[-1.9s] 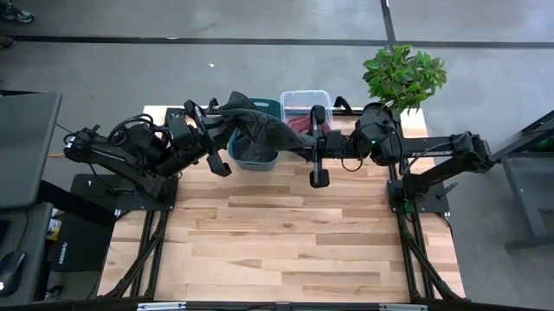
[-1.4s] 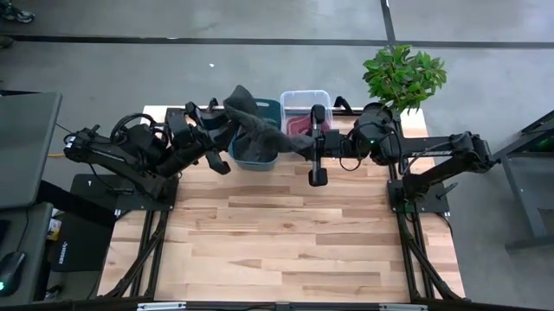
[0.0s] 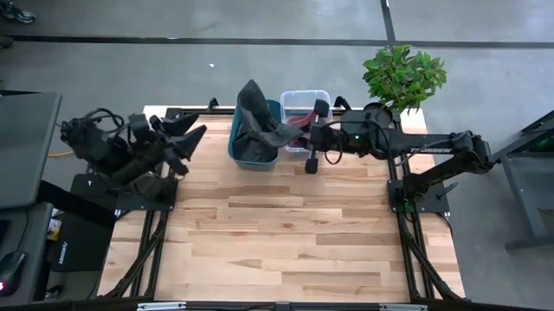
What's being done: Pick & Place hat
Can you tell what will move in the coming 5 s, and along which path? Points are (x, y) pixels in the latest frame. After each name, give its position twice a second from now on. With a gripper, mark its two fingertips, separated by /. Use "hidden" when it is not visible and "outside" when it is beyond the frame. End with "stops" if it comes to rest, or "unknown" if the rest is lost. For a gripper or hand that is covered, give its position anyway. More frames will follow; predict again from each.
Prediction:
dark gray hat: (261, 125) (252, 131) (244, 133) (248, 132) (246, 139) (243, 153) stops
robot's left gripper: (199, 115)/(207, 126) (196, 115)/(204, 126) (197, 120)/(204, 130) (188, 122)/(190, 118) (196, 131)/(203, 123) (207, 135)/(218, 130) (225, 141)/(235, 138) (228, 144)/(236, 142) (233, 142)/(233, 142) stops
robot's right gripper: (285, 132)/(285, 131) (283, 128)/(283, 128) (263, 131)/(263, 131) (269, 128)/(269, 128) (266, 137)/(266, 137) (262, 153)/(261, 153) (261, 156)/(260, 156) (260, 155)/(260, 155) (260, 156)/(260, 155) (261, 157)/(259, 154) (265, 153)/(261, 144)

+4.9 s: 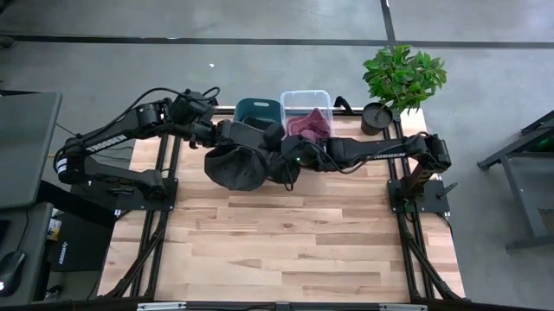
dark gray hat: (240, 156) (241, 153) (243, 146) (245, 135) (242, 128) (245, 126) (248, 126) (253, 129) (253, 130) (252, 134) (253, 135)
robot's left gripper: (233, 143)/(233, 143) (235, 140)/(235, 140) (233, 134)/(233, 134) (236, 122)/(236, 122) (229, 113)/(229, 113) (235, 107)/(235, 107) (241, 112)/(241, 112) (246, 116)/(246, 116) (246, 117)/(247, 117) (237, 118)/(245, 116) (227, 110)/(234, 110)
robot's right gripper: (263, 154)/(260, 146) (274, 154)/(269, 145) (283, 139)/(281, 129) (298, 134)/(300, 128) (313, 140)/(313, 140) (325, 144)/(325, 144) stops

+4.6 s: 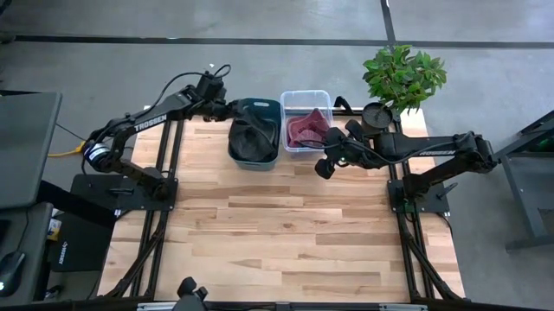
robot's left gripper: (235, 115)/(244, 114) (227, 114)/(233, 114) (228, 122)/(235, 125) (229, 125)/(238, 128) (235, 130)/(236, 130) (242, 127)/(242, 127) (254, 114)/(254, 114) (255, 123)/(255, 123) (244, 130)/(244, 130) (239, 129)/(242, 130) (229, 121)/(241, 123)

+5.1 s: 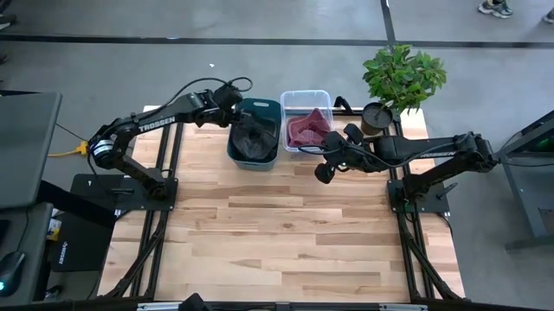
robot's left gripper: (229, 118)/(240, 121) (229, 125)/(230, 125) (233, 125)/(233, 125) (235, 128)/(235, 128) (236, 127)/(236, 127) (243, 114)/(243, 114) (241, 113)/(241, 113) (247, 146)/(247, 146) (231, 168)/(231, 168) (220, 166)/(220, 166) (222, 168)/(222, 168)
robot's right gripper: (320, 148)/(320, 148) (321, 148)/(321, 148) (321, 147)/(321, 147) (321, 147)/(321, 147) (320, 148)/(320, 148) (324, 147)/(324, 147) (338, 142)/(338, 142) (349, 144)/(349, 144) (345, 158)/(345, 158) (348, 154)/(348, 154) (349, 150)/(349, 150)

